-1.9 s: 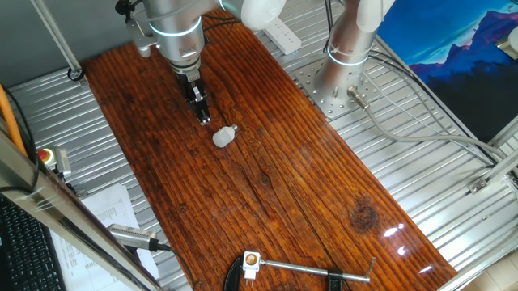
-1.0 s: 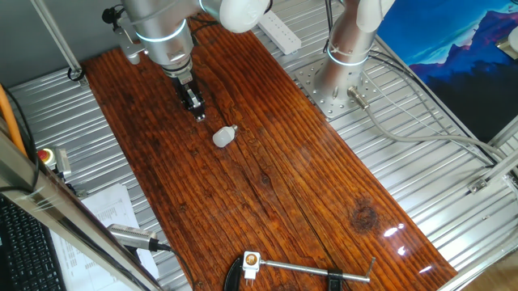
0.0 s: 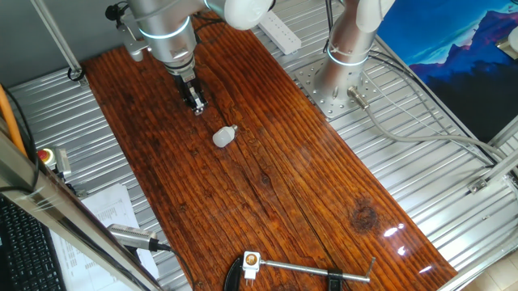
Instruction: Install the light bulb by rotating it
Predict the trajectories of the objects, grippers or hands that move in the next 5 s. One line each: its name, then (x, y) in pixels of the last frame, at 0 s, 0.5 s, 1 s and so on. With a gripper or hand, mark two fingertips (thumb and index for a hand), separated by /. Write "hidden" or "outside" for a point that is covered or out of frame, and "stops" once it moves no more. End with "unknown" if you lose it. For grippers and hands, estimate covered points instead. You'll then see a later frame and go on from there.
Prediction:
toilet paper roll: (516, 39) (516, 39) (516, 39) (516, 39) (516, 39) (513, 38) (509, 35) (506, 32) stops
cardboard box with metal holder: (512, 45) (512, 45) (512, 45) (512, 45) (512, 45) (507, 43) (504, 38) (501, 35) stops
gripper: (199, 113)/(199, 113) (198, 113)/(198, 113) (198, 113)/(198, 113) (198, 113)/(198, 113) (198, 113)/(198, 113) (199, 114)/(199, 114) (203, 127)/(203, 127) (204, 132)/(204, 132) (204, 133)/(204, 133) (205, 132)/(205, 132) (214, 133)/(214, 133)

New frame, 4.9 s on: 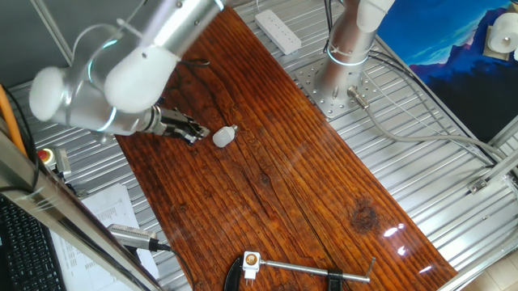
toilet paper roll: (504, 33) (504, 33) (504, 33) (504, 33) (504, 33) (504, 35) (511, 48) hidden hidden (435, 15) (434, 15)
human hand: outside outside outside (511, 13)/(493, 19) (512, 17)/(493, 21) (508, 27)/(492, 24) (512, 36)/(499, 32) outside outside (453, 23)/(450, 6) (445, 11)/(439, 4)
gripper: (210, 133)/(210, 133) (217, 134)/(215, 132) (217, 143)/(208, 135) (221, 148)/(204, 133) (224, 150)/(207, 135) (229, 148)/(210, 134) (230, 150)/(211, 136) (230, 147)/(211, 133) stops

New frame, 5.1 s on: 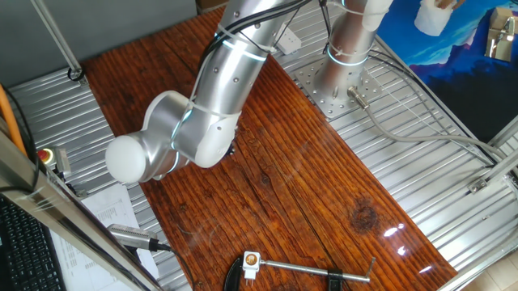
white light bulb: (225, 136) (225, 136) (225, 136) (225, 136) (223, 133) (219, 131) (213, 135) (207, 138) (208, 143) (206, 146) (207, 157)
human hand: (443, 7)/(436, 3) (452, 6)/(445, 2) outside outside outside outside outside outside outside (476, 9)/(467, 2) (456, 19)/(444, 11)
gripper: (231, 145)/(217, 134) (231, 143)/(217, 133) (231, 143)/(217, 133) (230, 142)/(219, 134) (228, 141)/(217, 132) (221, 133)/(210, 125) (209, 136)/(197, 128) (209, 148)/(198, 139) (208, 153)/(197, 144) (209, 151)/(197, 144) (213, 162)/(200, 155)

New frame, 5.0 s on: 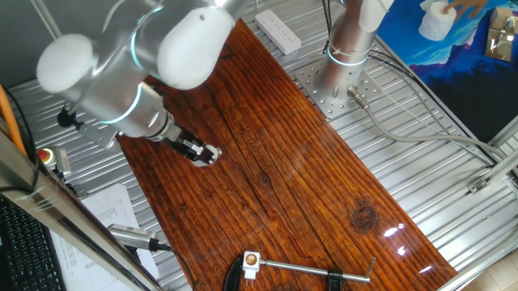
white light bulb: (207, 157) (219, 167) (222, 172) (224, 179) (231, 193) (235, 200) (236, 207) (238, 226) (238, 221) (240, 228) (242, 238)
toilet paper roll: (437, 20) (447, 40) stops
human hand: (456, 19)/(444, 11) (468, 34)/(456, 23) outside outside outside outside outside outside outside outside outside
gripper: (211, 160)/(198, 153) (227, 172)/(212, 165) (230, 176)/(215, 170) (231, 175)/(213, 173) (242, 196)/(223, 196) (248, 206)/(230, 205) (247, 207)/(228, 207) (249, 226)/(230, 227) (249, 221)/(230, 223) (249, 222)/(231, 225) (252, 239)/(233, 240)

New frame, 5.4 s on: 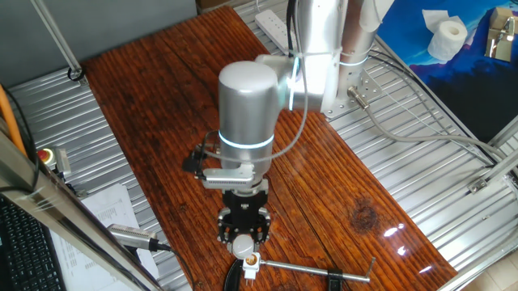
white light bulb: (244, 247) (244, 250) (244, 252) (244, 252) (245, 252) (247, 252) (248, 254) (249, 254) stops
gripper: (254, 249)/(235, 249) (254, 252)/(235, 252) (254, 254)/(236, 254) (254, 254)/(235, 254) (254, 251)/(235, 252) (257, 256)/(238, 257) (258, 256)/(240, 258) (260, 256)/(241, 257) stops

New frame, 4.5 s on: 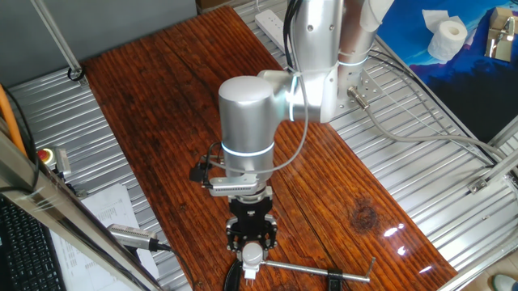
gripper: (263, 256)/(245, 257) (263, 255)/(245, 257) (262, 256)/(244, 257) (262, 256)/(244, 257) (262, 257)/(244, 256) (261, 258)/(243, 254) (260, 259)/(243, 252) (259, 260)/(244, 251) (258, 260)/(245, 249) stops

